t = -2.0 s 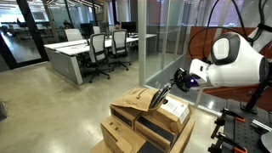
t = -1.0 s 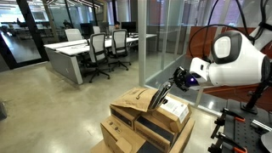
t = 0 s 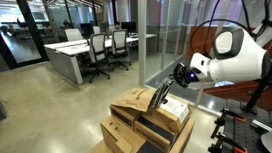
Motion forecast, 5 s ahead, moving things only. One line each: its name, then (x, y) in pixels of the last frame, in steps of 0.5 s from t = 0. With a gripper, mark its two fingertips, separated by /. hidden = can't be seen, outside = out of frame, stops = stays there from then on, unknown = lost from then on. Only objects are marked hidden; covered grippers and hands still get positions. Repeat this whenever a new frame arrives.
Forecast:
black cable in plastic packaging: (161, 93) (162, 90) (163, 88) (163, 87) stops
gripper: (168, 77)/(168, 77) (169, 74)/(169, 74) (170, 71)/(170, 71) (170, 68)/(170, 68) stops

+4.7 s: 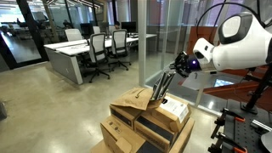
black cable in plastic packaging: (163, 85) (163, 85) (163, 85) (163, 85) (162, 84) (162, 82) (163, 78) (163, 77) (163, 77) (162, 79) (162, 80)
gripper: (169, 67)/(169, 67) (169, 67)/(169, 67) (169, 67)/(169, 67) (169, 67)/(169, 67) (168, 66)/(168, 67) (168, 64)/(168, 64) (169, 59)/(169, 60) (170, 58)/(170, 58) (169, 59)/(169, 59) (168, 61)/(168, 61) (168, 61)/(168, 62)

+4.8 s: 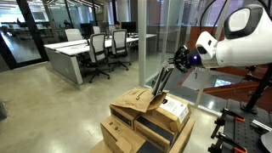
black cable in plastic packaging: (162, 80) (162, 79) (161, 78) (160, 76) (156, 71) (157, 72) (160, 78) (160, 80) stops
gripper: (168, 61)/(168, 62) (168, 61)/(168, 61) (167, 59)/(167, 59) (167, 59)/(167, 59) (167, 56)/(167, 57) (167, 55)/(167, 56) (168, 60)/(168, 60) (168, 65)/(168, 65) stops

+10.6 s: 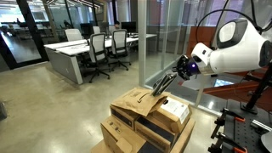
black cable in plastic packaging: (164, 84) (163, 85) (163, 86) (163, 86) (163, 87) (162, 87) (162, 88) (162, 89) (160, 90) stops
gripper: (172, 70)/(172, 70) (171, 71)/(171, 71) (171, 73)/(171, 73) (171, 73)/(171, 73) (171, 74)/(171, 74) (171, 75)/(171, 75) (170, 76)/(170, 76) (169, 77)/(169, 77) (167, 77)/(167, 78) stops

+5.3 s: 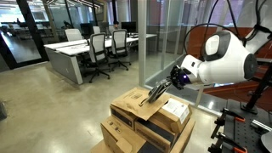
black cable in plastic packaging: (159, 91) (159, 91) (159, 91) (159, 91) (160, 92) (161, 92) (162, 94) (164, 98) (165, 101) stops
gripper: (166, 79)/(166, 79) (166, 79)/(166, 80) (166, 79)/(167, 80) (167, 80)/(167, 80) (168, 81)/(168, 81) (169, 81)/(169, 82) (169, 81)/(169, 81) (169, 79)/(170, 83) (170, 74)/(172, 86) (171, 72)/(173, 86) (171, 72)/(173, 86)

